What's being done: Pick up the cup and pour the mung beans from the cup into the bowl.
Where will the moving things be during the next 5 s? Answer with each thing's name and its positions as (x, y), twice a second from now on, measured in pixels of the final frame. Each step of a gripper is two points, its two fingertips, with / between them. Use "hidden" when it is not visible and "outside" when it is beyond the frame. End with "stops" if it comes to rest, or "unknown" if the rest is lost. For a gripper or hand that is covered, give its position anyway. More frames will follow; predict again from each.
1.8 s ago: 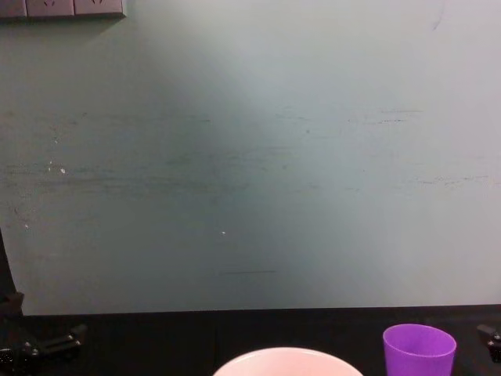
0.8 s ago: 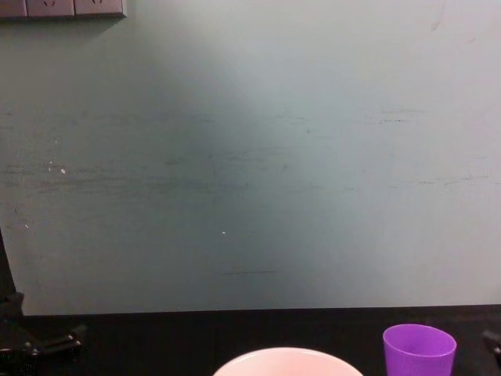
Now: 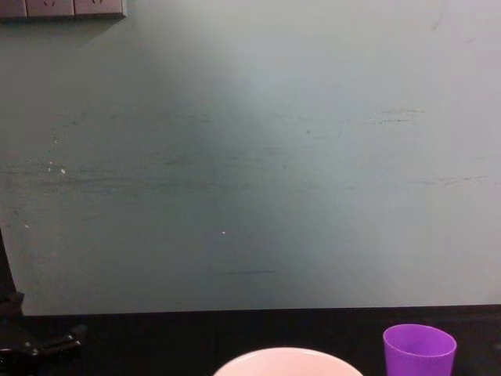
purple plastic cup: (419, 363) (419, 363) (418, 363) (417, 363) (418, 354) (431, 312) (443, 270) (461, 219) (469, 197) stops
right gripper: (489, 374)/(496, 349) (425, 374)/(441, 330) (402, 370)/(428, 326) (390, 364)/(425, 327) (382, 350)/(424, 319) (392, 300)/(432, 274) (403, 249)/(440, 230) (423, 197)/(457, 181) (431, 174)/(465, 159) stops

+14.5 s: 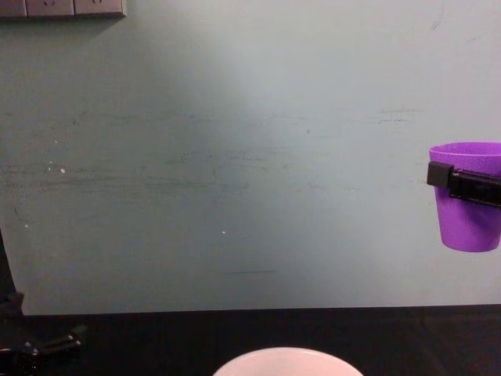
purple plastic cup: (469, 196) (469, 196) (469, 196) (469, 196) (438, 231) (407, 266) (385, 295) (376, 312) (371, 317) (367, 313) (364, 310)
mung beans: hidden hidden hidden hidden hidden hidden hidden (388, 327) (383, 325) (375, 323) (367, 322)
right gripper: (431, 174)/(465, 159) (431, 174)/(465, 159) (431, 174)/(465, 159) (431, 174)/(465, 159) (401, 226)/(429, 192) (371, 278)/(394, 225) (352, 320)/(367, 252) (349, 347)/(352, 271) (348, 356)/(342, 278) (348, 353)/(336, 275) (348, 351)/(330, 274)

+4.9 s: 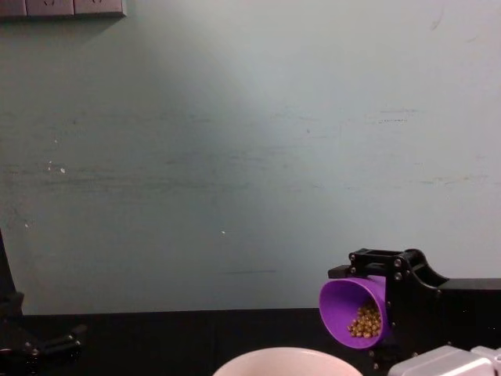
purple plastic cup: (365, 310) (363, 310) (360, 309) (357, 304) (354, 297) (355, 289) (363, 285) (415, 233) (449, 269) (454, 277) (460, 297)
mung beans: (369, 321) (362, 327) (354, 331) (345, 334) (341, 337) hidden hidden hidden hidden hidden hidden
right gripper: (348, 351)/(331, 273) (349, 353)/(327, 277) (349, 354)/(321, 280) (348, 351)/(313, 280) (349, 345)/(308, 280) (352, 337)/(310, 274) (360, 325)/(325, 256) (380, 259)/(400, 193) (412, 262)/(445, 225) (417, 264)/(453, 233) (424, 282)/(460, 255)

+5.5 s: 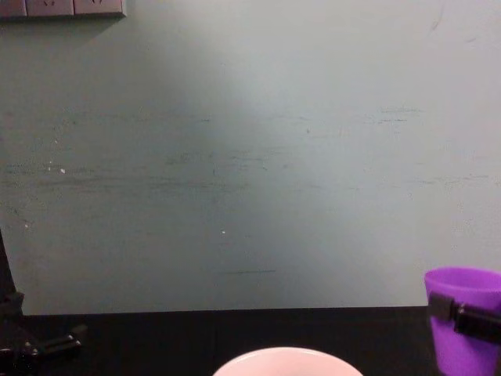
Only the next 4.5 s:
purple plastic cup: (467, 323) (444, 371) (436, 374) (429, 374) (427, 374) (428, 374) (427, 374) (431, 374) stops
right gripper: (433, 305)/(467, 281) (409, 364)/(446, 334) (402, 371)/(439, 342) (395, 374)/(433, 348) (392, 374)/(431, 353) (391, 374)/(428, 350) (387, 374)/(423, 345) (402, 349)/(436, 315) (438, 298)/(475, 268) outside

